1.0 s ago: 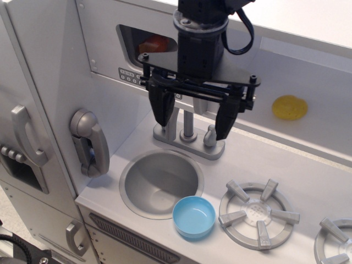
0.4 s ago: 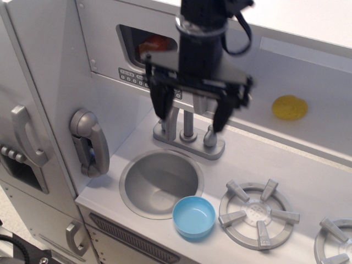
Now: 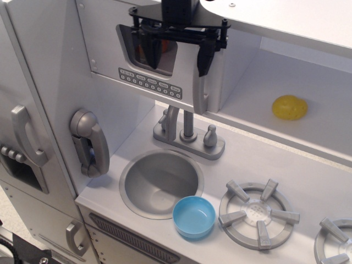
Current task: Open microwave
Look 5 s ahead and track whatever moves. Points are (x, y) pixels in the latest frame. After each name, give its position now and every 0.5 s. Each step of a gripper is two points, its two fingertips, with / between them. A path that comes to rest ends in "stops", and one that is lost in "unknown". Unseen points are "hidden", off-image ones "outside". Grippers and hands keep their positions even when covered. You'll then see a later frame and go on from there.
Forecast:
white microwave door with gray handle: (151, 55) (151, 55) (151, 55) (148, 58) (142, 64) (141, 66) (139, 67) (136, 68) (133, 69) (92, 83) (64, 91)
black robot gripper: (154, 69)/(202, 76) (166, 64)/(211, 72) (184, 63)/(209, 69) (183, 72)/(199, 76) (174, 93)/(199, 103) (199, 118)/(245, 136) (207, 125)/(263, 147) (189, 105)/(241, 122) (172, 86)/(218, 97) (113, 88)/(154, 101) (92, 71)/(135, 82)

